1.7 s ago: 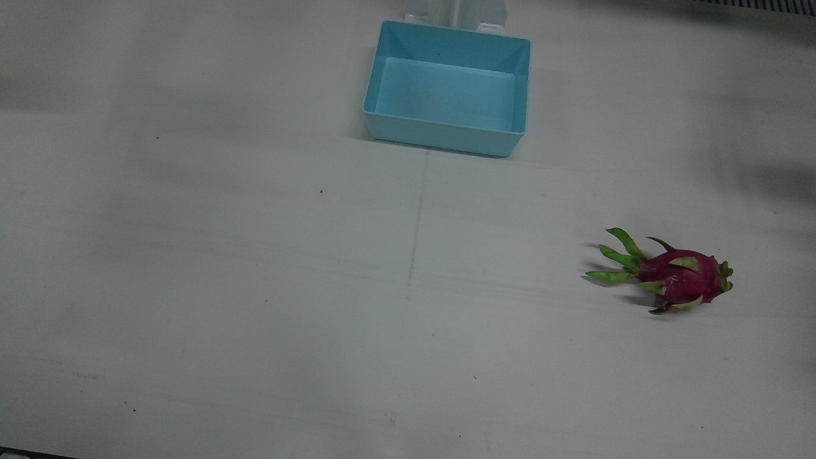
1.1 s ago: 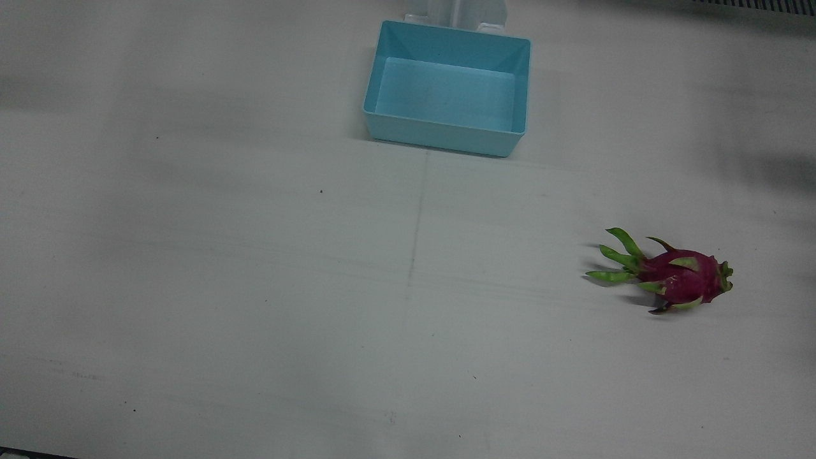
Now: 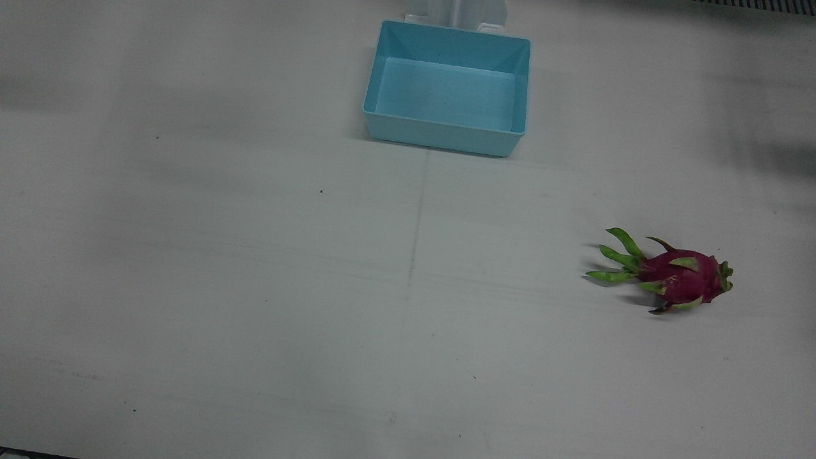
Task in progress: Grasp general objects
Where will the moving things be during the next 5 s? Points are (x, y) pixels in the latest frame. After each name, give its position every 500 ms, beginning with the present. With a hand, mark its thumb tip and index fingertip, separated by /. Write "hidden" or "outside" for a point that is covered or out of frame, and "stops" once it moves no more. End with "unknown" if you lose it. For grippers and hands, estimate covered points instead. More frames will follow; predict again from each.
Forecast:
white five-fingered robot hand: outside outside outside outside (702, 223)/(691, 275) (698, 226)/(687, 279) (690, 233)/(680, 286) (682, 238)/(673, 292) (679, 238)/(667, 290) stops

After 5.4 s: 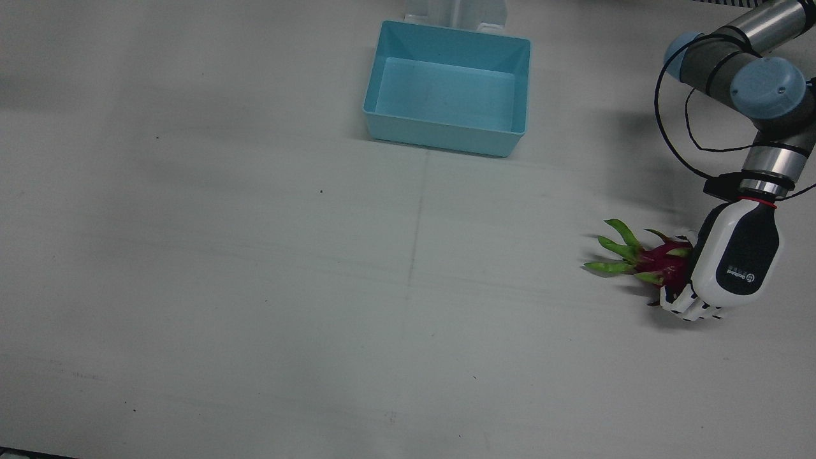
pink dragon fruit with green leaves: (664, 265) (632, 245) (599, 225) (557, 187) (505, 133) (461, 80) (435, 33) (426, 4) (425, 7) (425, 11) (425, 22)
white five-fingered robot hand: (673, 235)/(663, 288) (649, 219)/(627, 268) (625, 204)/(592, 247) (587, 174)/(546, 209) (537, 131)/(491, 156) (494, 85)/(444, 102) (467, 33)/(415, 49) (457, 4)/(407, 13) (457, 4)/(405, 19) (457, 4)/(404, 24) (461, 7)/(406, 36)

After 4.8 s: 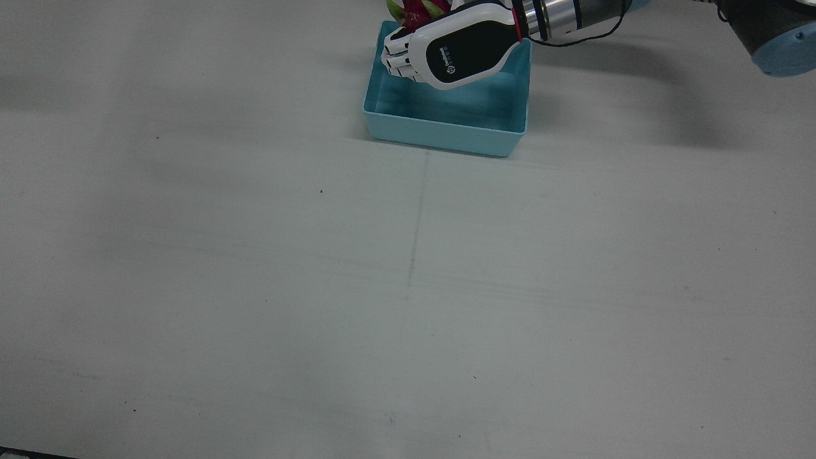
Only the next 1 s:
pink dragon fruit with green leaves: (425, 13) (426, 40) (427, 66)
white five-fingered robot hand: (458, 4)/(403, 28) (467, 13)/(413, 51) (477, 22)/(422, 74)

